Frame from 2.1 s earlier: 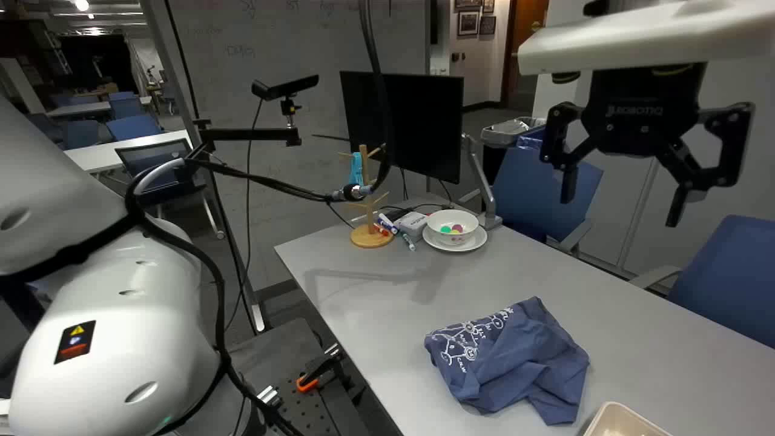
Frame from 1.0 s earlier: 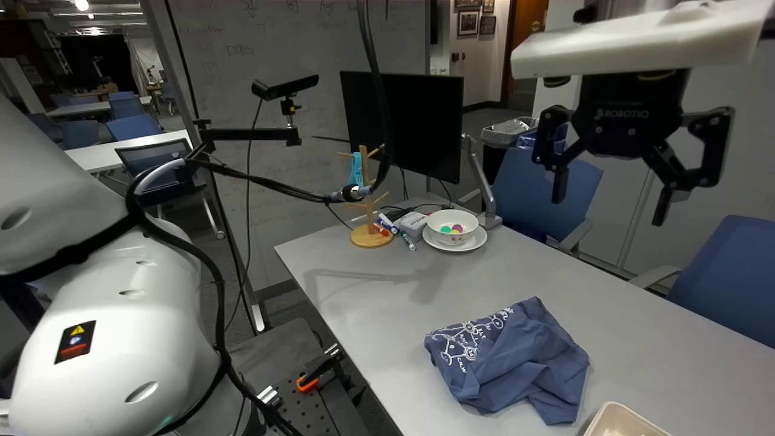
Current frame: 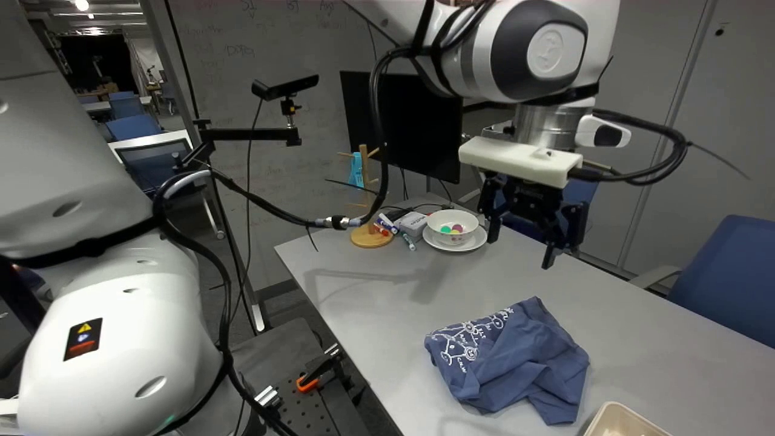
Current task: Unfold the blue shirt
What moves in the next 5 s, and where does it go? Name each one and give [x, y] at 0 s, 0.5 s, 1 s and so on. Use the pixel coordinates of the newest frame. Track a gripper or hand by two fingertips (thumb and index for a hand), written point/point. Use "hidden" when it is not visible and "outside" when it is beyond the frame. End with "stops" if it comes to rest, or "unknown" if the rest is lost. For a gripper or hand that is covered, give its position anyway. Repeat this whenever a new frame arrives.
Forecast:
blue t-shirt: [513, 360] [513, 360] [513, 360] [513, 360] [513, 360] [513, 360] [513, 360] [513, 359] [510, 354] [493, 333] [470, 326]
operator's hand: outside outside outside outside outside outside outside outside [6, 171]/[29, 177] [8, 170]/[29, 171] [12, 185]/[40, 177]
gripper: [548, 266]/[496, 244] [520, 330]/[479, 299] [512, 346]/[473, 313] [503, 366]/[465, 333] [502, 393]/[462, 362] [492, 398]/[453, 369] [489, 405]/[467, 387] [486, 391]/[485, 390] [477, 307]/[476, 307] [422, 250]/[422, 250] [381, 272]/[378, 272]

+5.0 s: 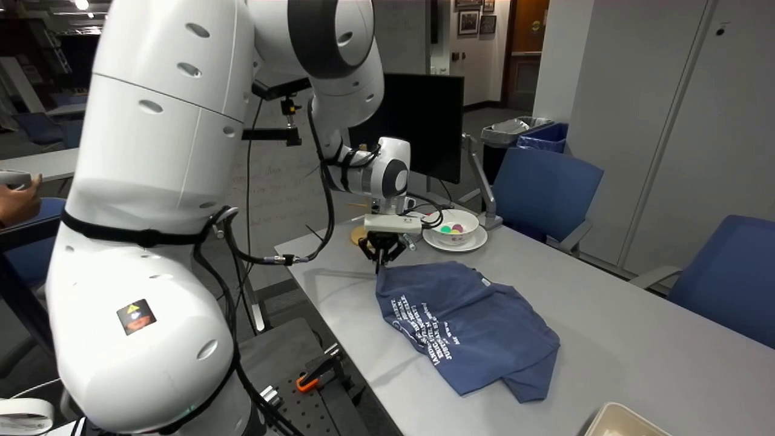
blue t-shirt: [470, 326] [470, 326] [470, 326] [470, 326] [470, 326] [472, 327] [491, 336] [517, 344] [527, 346] stops
operator's hand: [12, 185]/[40, 177] [14, 185]/[44, 177] [21, 205]/[50, 197] [37, 254]/[62, 248] [48, 285]/[63, 276] outside outside outside outside outside outside
gripper: [381, 272]/[378, 272] [393, 283]/[372, 280] [420, 272]/[387, 264] [454, 285]/[420, 274] [491, 320]/[458, 305] [516, 348]/[482, 328] [539, 356]/[505, 334] [583, 366]/[544, 344] [577, 348]/[539, 329] [555, 305]/[519, 291] [542, 312]/[515, 300]

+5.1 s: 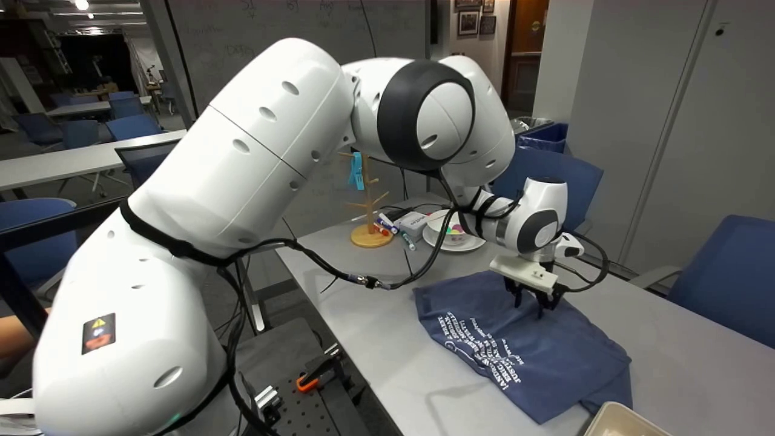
blue t-shirt: [527, 346] [527, 346] [529, 344] [530, 342] [529, 340] [527, 343] [513, 355] [504, 364] stops
gripper: [541, 317]/[519, 307] [535, 315]/[532, 314] [537, 309]/[535, 308] [536, 288]/[535, 288] [533, 274]/[531, 274] [489, 277]/[488, 276] [420, 324]/[419, 323] [398, 351]/[382, 334] [436, 337]/[400, 311] [461, 348]/[420, 327] [467, 367]/[425, 346]

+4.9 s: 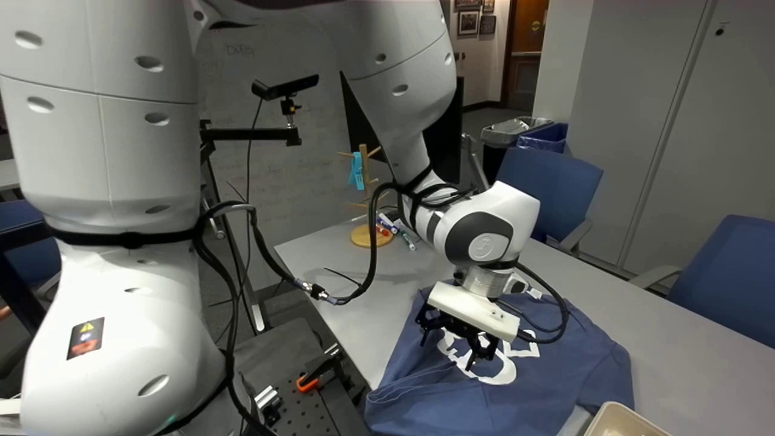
blue t-shirt: [504, 365] [504, 365] [504, 365] [504, 365] [504, 364] [498, 360] [491, 356] stops
gripper: [466, 367]/[425, 346] [459, 368]/[421, 350] [467, 373]/[431, 359] [459, 378]/[441, 370] [450, 364]/[449, 363] [406, 300]/[405, 300] [347, 279]/[346, 279] [352, 284]/[333, 282] [399, 304]/[365, 293] [424, 346]/[390, 331] [451, 364]/[414, 348]

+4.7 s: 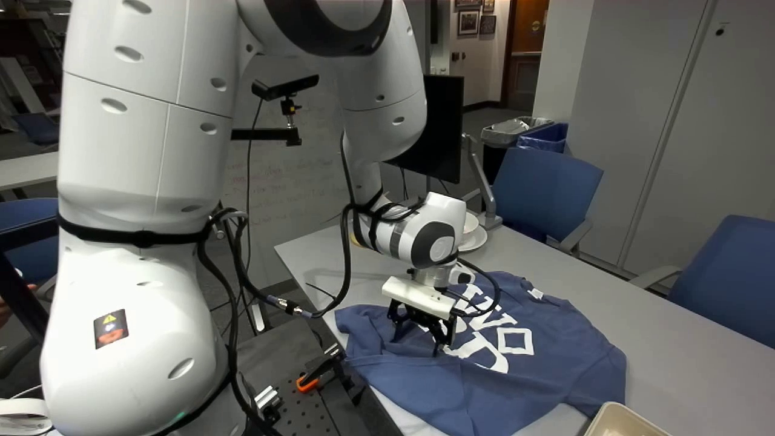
gripper: [434, 354]/[399, 338] [456, 366]/[419, 350] [460, 366]/[423, 354] [460, 367]/[424, 356] [463, 368]/[427, 358] [457, 368]/[431, 361] [445, 366]/[442, 365] [453, 383]/[451, 382] [433, 402]/[430, 401] [411, 418]/[393, 411] [414, 400]/[367, 381]

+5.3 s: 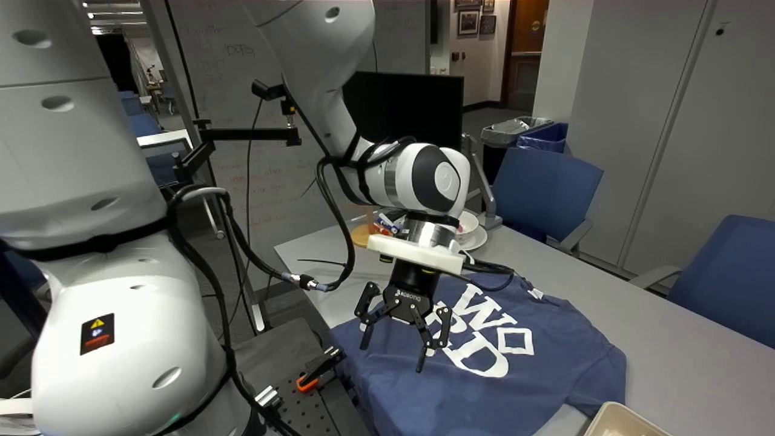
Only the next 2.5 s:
gripper: [419, 371]/[368, 351] [432, 299]/[382, 286] [440, 235]/[392, 227] [446, 194]/[399, 192] [436, 184]/[392, 183] [435, 185]/[391, 184]

